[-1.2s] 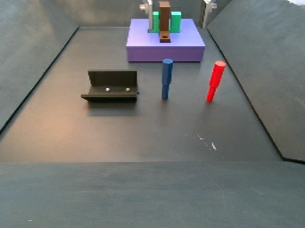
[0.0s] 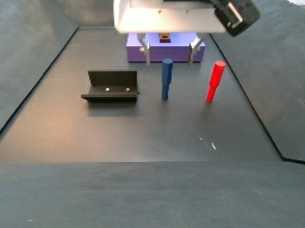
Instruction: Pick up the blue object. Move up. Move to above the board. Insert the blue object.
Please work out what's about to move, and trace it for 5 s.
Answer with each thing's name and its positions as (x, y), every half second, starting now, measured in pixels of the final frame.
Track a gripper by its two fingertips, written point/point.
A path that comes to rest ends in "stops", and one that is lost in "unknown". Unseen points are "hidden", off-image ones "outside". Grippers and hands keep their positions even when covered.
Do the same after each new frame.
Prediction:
blue cylindrical peg: (166, 79) (166, 79) (171, 79) (173, 79) (174, 78) (174, 78) (176, 63) (182, 25) hidden hidden hidden
gripper: (149, 64)/(187, 64) (150, 71)/(187, 71) (152, 77)/(188, 77) (164, 77)/(180, 77) (164, 76)/(180, 76) (165, 76)/(181, 76) (166, 59)/(184, 59) outside outside outside outside

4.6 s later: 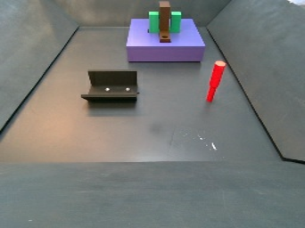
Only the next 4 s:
gripper: outside outside outside outside outside outside outside (155, 2)/(166, 2) (157, 7)/(167, 7)

